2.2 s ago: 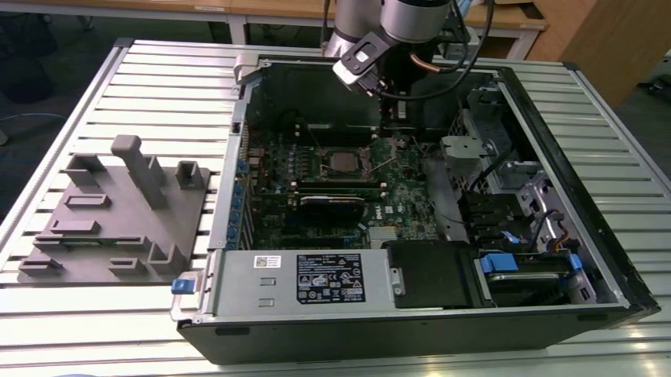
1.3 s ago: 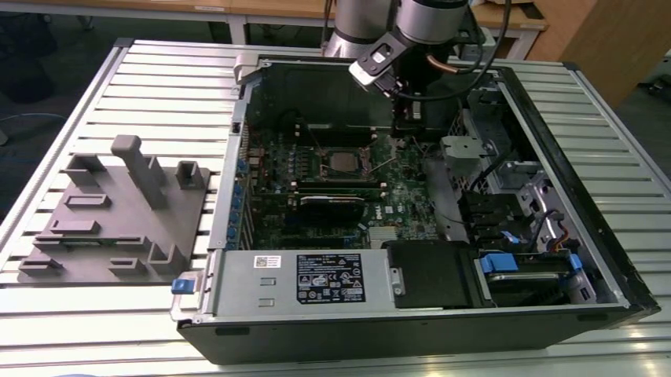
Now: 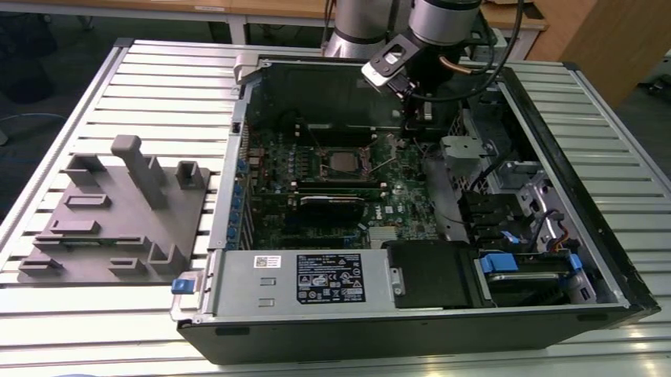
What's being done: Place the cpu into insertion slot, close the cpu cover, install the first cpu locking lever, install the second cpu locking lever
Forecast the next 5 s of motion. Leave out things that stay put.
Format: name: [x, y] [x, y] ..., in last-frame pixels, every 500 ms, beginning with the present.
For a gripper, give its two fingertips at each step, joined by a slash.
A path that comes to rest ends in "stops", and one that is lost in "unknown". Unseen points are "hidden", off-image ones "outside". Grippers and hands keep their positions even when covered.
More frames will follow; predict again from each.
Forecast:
gripper: [406, 138]/[406, 138] [405, 140]/[405, 140] [405, 143]/[405, 143] [405, 145]/[405, 145] [405, 148]/[405, 147] [405, 149]/[405, 149] [405, 149]/[405, 149] [404, 149]/[404, 149] [401, 149]/[401, 149] [395, 149]/[395, 149] [388, 149]/[387, 149]

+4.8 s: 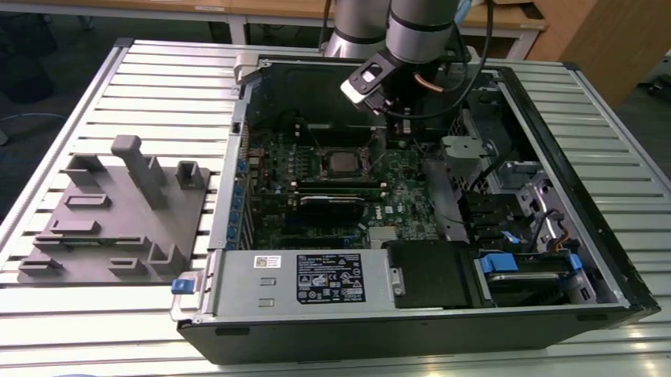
metal cpu cover: [373, 150] [369, 148] [358, 153] [344, 162] stops
gripper: [391, 149]/[391, 149] [383, 149]/[383, 149] [375, 149]/[375, 148] [366, 149]/[366, 148] [359, 148]/[359, 148] [359, 148]/[359, 148] [358, 149]/[358, 148] [354, 149]/[354, 149] stops

